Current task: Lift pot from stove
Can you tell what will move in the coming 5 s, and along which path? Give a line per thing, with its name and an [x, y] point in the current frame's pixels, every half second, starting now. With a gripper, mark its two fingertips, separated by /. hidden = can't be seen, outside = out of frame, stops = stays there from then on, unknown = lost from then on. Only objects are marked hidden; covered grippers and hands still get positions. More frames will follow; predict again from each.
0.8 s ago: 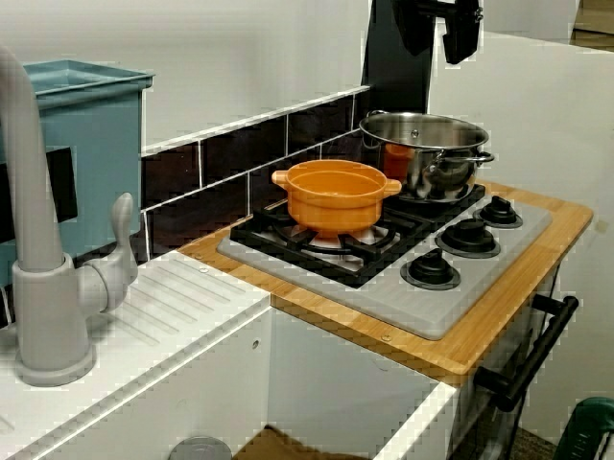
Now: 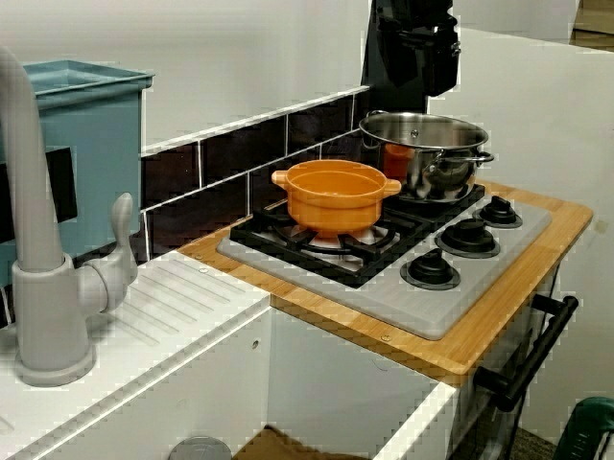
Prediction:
black robot gripper: [398, 86]/[436, 96] [391, 91]/[420, 104] [372, 103]/[395, 122] [362, 123]/[383, 145] [356, 148]/[380, 171] [351, 173]/[378, 197] [347, 187]/[375, 212] [347, 188]/[375, 215] [349, 191]/[377, 219] [351, 197]/[377, 225] [351, 214]/[367, 235]

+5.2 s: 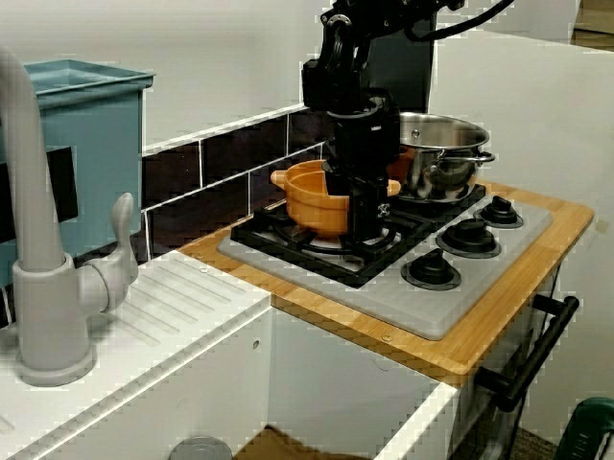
orange pot: [335, 196] [337, 188] [339, 179] [343, 168] [353, 145] [361, 124] [362, 105] [361, 88] [360, 82] [360, 76] [360, 72]
black robot gripper: [351, 221]/[364, 240] [352, 212]/[364, 230] [353, 202]/[365, 220] [356, 190]/[368, 207] [366, 169]/[378, 185] [375, 148]/[386, 163] [375, 129]/[387, 143] [374, 113]/[386, 126] [374, 107]/[385, 120] [373, 101]/[385, 114] [373, 98]/[385, 110]

